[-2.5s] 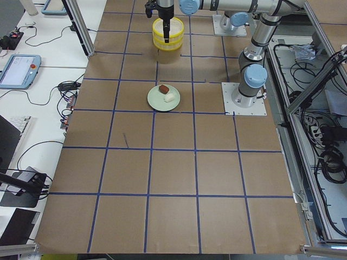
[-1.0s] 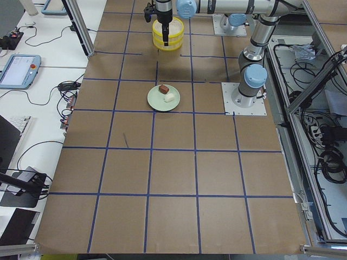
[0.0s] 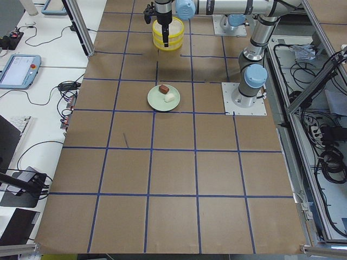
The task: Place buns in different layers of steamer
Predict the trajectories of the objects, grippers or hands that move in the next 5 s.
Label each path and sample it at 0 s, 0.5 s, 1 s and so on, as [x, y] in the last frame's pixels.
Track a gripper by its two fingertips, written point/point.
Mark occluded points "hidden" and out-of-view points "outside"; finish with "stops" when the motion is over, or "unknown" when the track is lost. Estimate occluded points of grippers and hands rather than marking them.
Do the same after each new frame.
yellow upper steamer layer: [168, 30] [167, 29] [167, 27] [166, 25] [167, 11] [169, 4] [169, 3] stops
robot's left gripper: [167, 47]/[167, 37] [167, 47]/[167, 37] [167, 47]/[167, 37] [165, 50]/[166, 39] [158, 75]/[158, 64] [159, 97]/[158, 85] [168, 103]/[164, 92] [173, 101]/[168, 91] [173, 101]/[169, 93] [172, 99]/[170, 95] [168, 97]/[168, 96]
robot's right gripper: [169, 21]/[169, 18] [169, 20]/[169, 19] [169, 19]/[169, 19] [167, 14]/[167, 14] [168, 3]/[168, 2] outside outside outside stops

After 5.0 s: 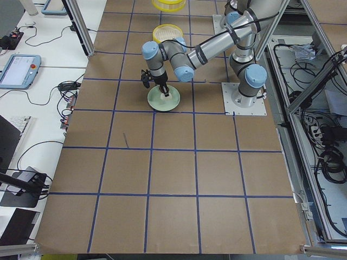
yellow upper steamer layer: [169, 0] hidden hidden hidden hidden hidden hidden hidden hidden [166, 21] [166, 23]
white bun: [166, 96] [166, 74] [167, 53] [167, 31] [168, 34] [170, 34] [170, 34] [170, 34] [170, 34] [170, 34] hidden
robot's left gripper: [167, 96]/[167, 95] [160, 69]/[160, 68] [161, 37]/[161, 37] [167, 31]/[167, 30] [168, 35]/[167, 32] [169, 36]/[166, 28] [166, 36]/[163, 27] [160, 50]/[157, 41] [157, 63]/[155, 52] [158, 56]/[158, 46] [161, 49]/[162, 38]
robot's right gripper: outside outside outside outside outside outside outside outside outside [167, 8]/[167, 7] [168, 12]/[168, 11]

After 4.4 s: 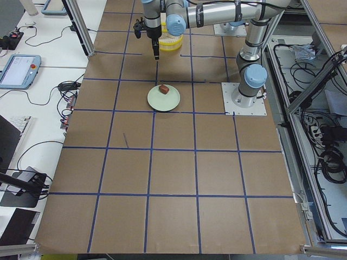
yellow upper steamer layer: [166, 20] [166, 22] [165, 24] [165, 24] [166, 26] [167, 28] stops
robot's left gripper: [158, 59]/[157, 49] [161, 50]/[161, 40] [164, 46]/[165, 35] [164, 46]/[165, 35] [164, 46]/[165, 36] [164, 47]/[165, 36] [164, 47]/[165, 37] [164, 47]/[165, 37] [164, 47]/[165, 37] [164, 48]/[164, 38] [165, 64]/[165, 53]
robot's right gripper: [167, 6]/[167, 5] [168, 11]/[168, 11] [168, 13]/[168, 13] [168, 14]/[168, 13] [169, 16]/[169, 15] [171, 19]/[171, 18] [171, 20]/[171, 19] [171, 20]/[172, 19] [171, 21]/[172, 19] [165, 13]/[167, 7] outside

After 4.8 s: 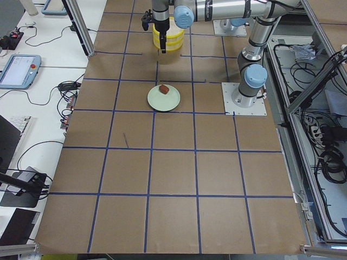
brown bun: [164, 89] [164, 89] [164, 89] [164, 89] [163, 87] [160, 84] [157, 73] [156, 48] hidden hidden hidden
robot's left gripper: [164, 53]/[165, 43] [164, 76]/[164, 65] [163, 92]/[165, 81] [165, 96]/[167, 85] [165, 95]/[168, 85] [164, 90]/[164, 88] [159, 79]/[160, 78] [160, 45]/[160, 44] [170, 23]/[170, 21] [170, 26]/[170, 24] [171, 29]/[170, 22]
robot's right gripper: [164, 4]/outside outside stops

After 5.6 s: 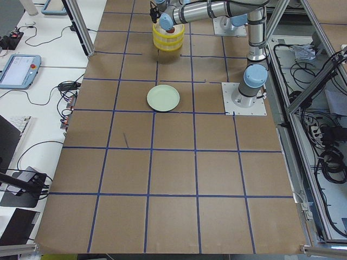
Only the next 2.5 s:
robot's left gripper: [171, 30]/[170, 23] [163, 41]/[162, 33] [163, 50]/[163, 39] [171, 42]/[171, 31] [169, 41]/[170, 30] [167, 43]/[168, 32]

